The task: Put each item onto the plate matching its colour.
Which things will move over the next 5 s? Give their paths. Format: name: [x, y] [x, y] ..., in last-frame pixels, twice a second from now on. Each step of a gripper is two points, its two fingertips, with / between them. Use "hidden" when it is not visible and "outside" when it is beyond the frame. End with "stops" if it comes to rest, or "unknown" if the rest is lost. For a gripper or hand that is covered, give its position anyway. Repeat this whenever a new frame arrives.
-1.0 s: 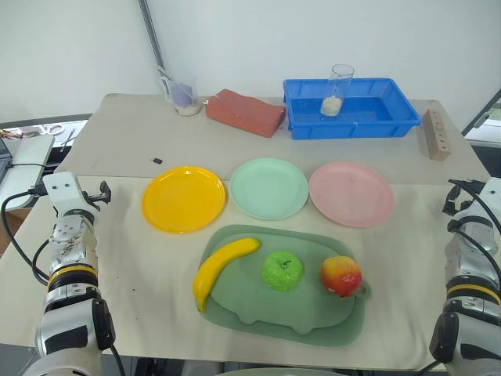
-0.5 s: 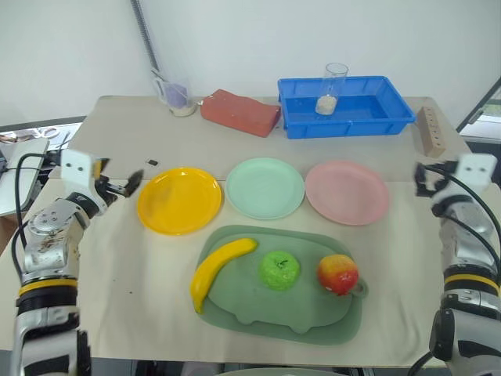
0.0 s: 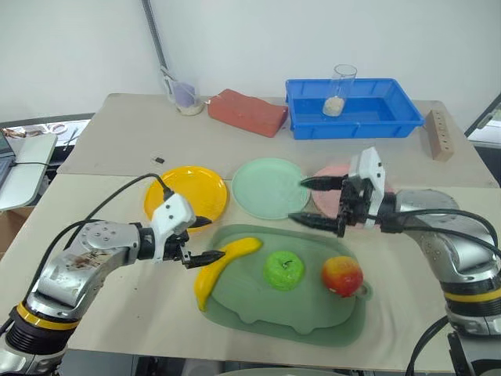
yellow banana: [217, 265] [214, 260] [198, 179] [181, 197] stops
green apple: [283, 271] [283, 271] [283, 271] [283, 271] [283, 271] [283, 271] [280, 238] [276, 182] [279, 181] [277, 197] [287, 198]
left gripper: [212, 221]/[225, 253] [221, 239]/[229, 258] [194, 168]/[208, 178] [164, 159]/[187, 183] [225, 189]/[236, 228] [231, 235]/[229, 283] [228, 221]/[233, 262] [220, 179]/[241, 207] [217, 182]/[239, 208] [236, 205]/[249, 240] [259, 239]/[254, 288]
right gripper: [299, 183]/[287, 215] [278, 204]/[272, 244] [263, 177]/[251, 218] [258, 170]/[245, 208] [285, 204]/[280, 243] [286, 243]/[289, 283] [285, 222]/[283, 252] [285, 174]/[274, 189] [289, 163]/[273, 183] [333, 198]/[326, 231] [342, 258]/[348, 299]

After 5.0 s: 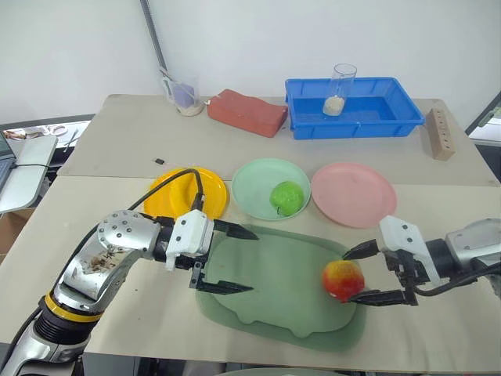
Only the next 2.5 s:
red and yellow pomegranate: [341, 278] [342, 277] [347, 249] [359, 183] [355, 189] [355, 189]
left gripper: [259, 239]/[254, 288] [260, 249]/[251, 300] [260, 231]/[259, 278] [264, 175]/[281, 210] [225, 159]/[247, 188] [69, 166]/[110, 169]
right gripper: [342, 258]/[348, 299] [338, 258]/[339, 294] [344, 232]/[338, 260] [365, 172]/[344, 188] [385, 162]/[359, 176] [474, 172]/[439, 175]

